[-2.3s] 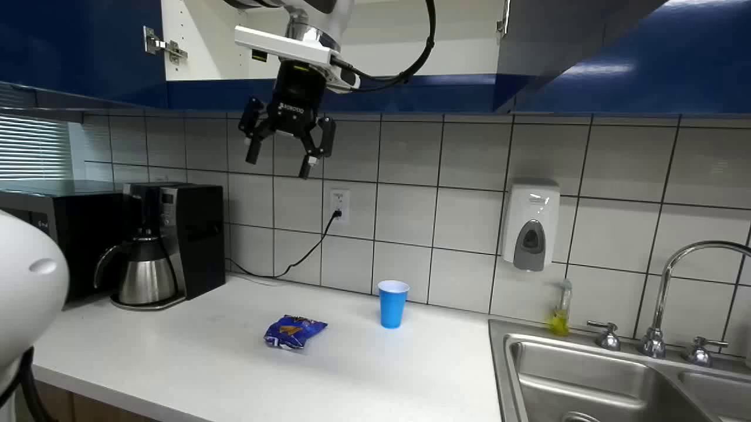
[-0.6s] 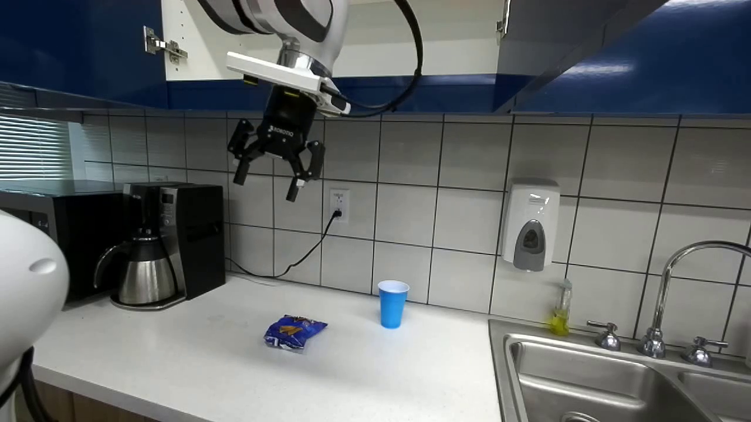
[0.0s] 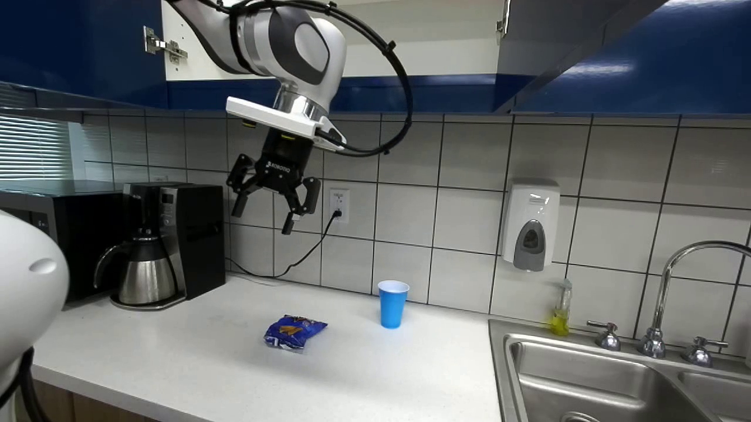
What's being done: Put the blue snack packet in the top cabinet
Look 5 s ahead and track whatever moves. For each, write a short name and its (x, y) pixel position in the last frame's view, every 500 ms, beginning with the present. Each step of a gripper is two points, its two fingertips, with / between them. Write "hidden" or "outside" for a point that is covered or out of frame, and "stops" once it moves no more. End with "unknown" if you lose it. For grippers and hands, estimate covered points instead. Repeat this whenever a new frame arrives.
gripper: (286, 234)/(238, 218) (295, 258)/(250, 244) (300, 274)/(257, 260) (306, 297)/(263, 283) (305, 324)/(262, 312) (295, 339)/(254, 327) (290, 333)/(252, 324) (288, 328)/(251, 320) (293, 324)/(258, 317) (303, 326)/(269, 320) (304, 337)/(270, 332)

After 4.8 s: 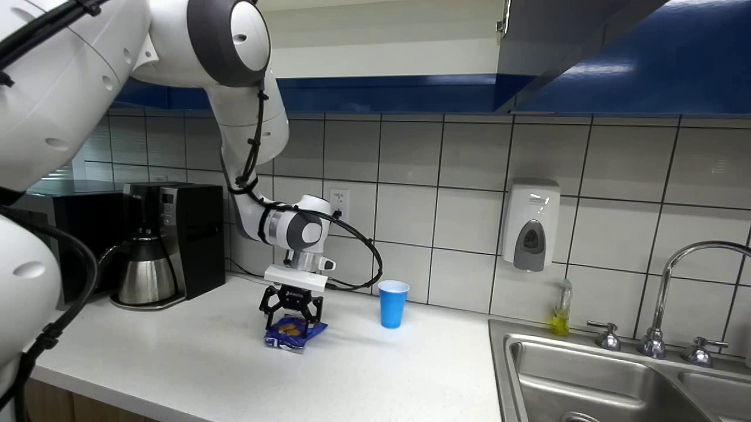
blue snack packet: (293, 332) (297, 331) (300, 329) (302, 327) (303, 323) (303, 317) (303, 309) (303, 303) (302, 305) (295, 310) (283, 306)
gripper: (304, 336)/(270, 330) (305, 334)/(273, 329) (302, 332)/(289, 330) (302, 327)/(301, 326) (303, 325)/(302, 325) (301, 315)/(300, 315) (299, 305)/(298, 305) (300, 303)/(299, 303) (299, 305)/(298, 304) (290, 311)/(290, 311) (278, 307)/(278, 307)

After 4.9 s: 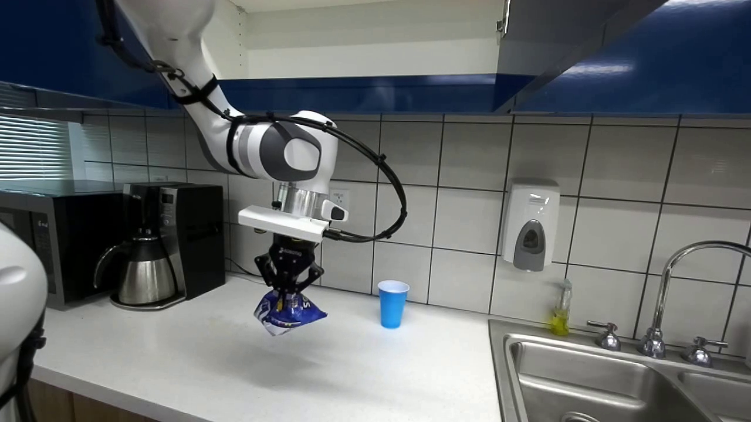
blue snack packet: (287, 312) (270, 289) (252, 261) (235, 233) (227, 206) (219, 181) (220, 154) (218, 132) (218, 121) (220, 115) (224, 110)
gripper: (283, 311)/(282, 311) (265, 289)/(264, 289) (247, 259)/(246, 259) (229, 231)/(228, 231) (210, 201)/(210, 201) (212, 176)/(211, 176) (212, 151)/(212, 151) (210, 127)/(209, 127) (209, 117)/(208, 117) (211, 113)/(211, 113) (216, 109)/(215, 108)

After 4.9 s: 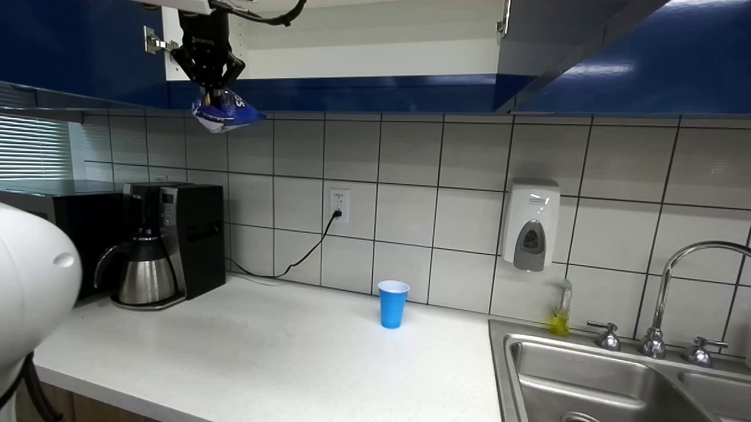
blue snack packet: (224, 111) (223, 94) (209, 28) (215, 26) (234, 34) (258, 44) (261, 37) (261, 35) (268, 43) (275, 51) (284, 61)
gripper: (215, 109)/(215, 109) (215, 91)/(214, 91) (197, 26)/(196, 26) (200, 22)/(199, 22) (217, 30)/(216, 30) (250, 42)/(249, 42) (247, 31)/(246, 31) (252, 32)/(251, 32) (257, 38)/(257, 38) (264, 48)/(264, 48) (275, 62)/(274, 62)

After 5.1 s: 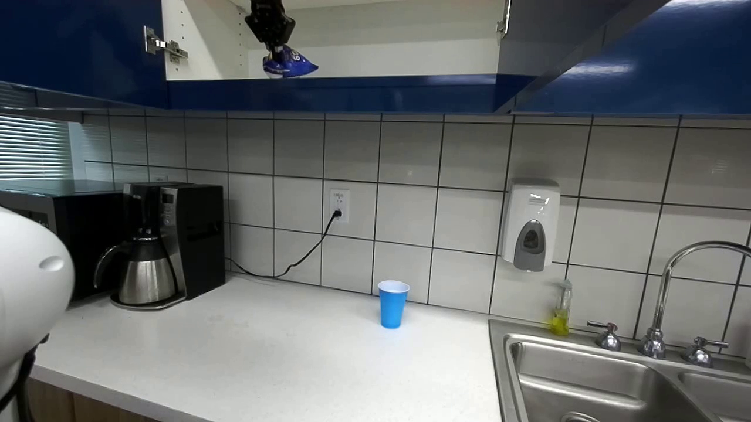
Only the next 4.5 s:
gripper: (277, 64)/(277, 63) (286, 65)/(278, 64) (294, 59)/(269, 56) (293, 41)/(264, 39) (293, 27)/(262, 25) (291, 23)/(258, 22) (291, 41)/(254, 41) (294, 79)/(253, 77) (303, 130)/(259, 125) (306, 162)/(261, 155)

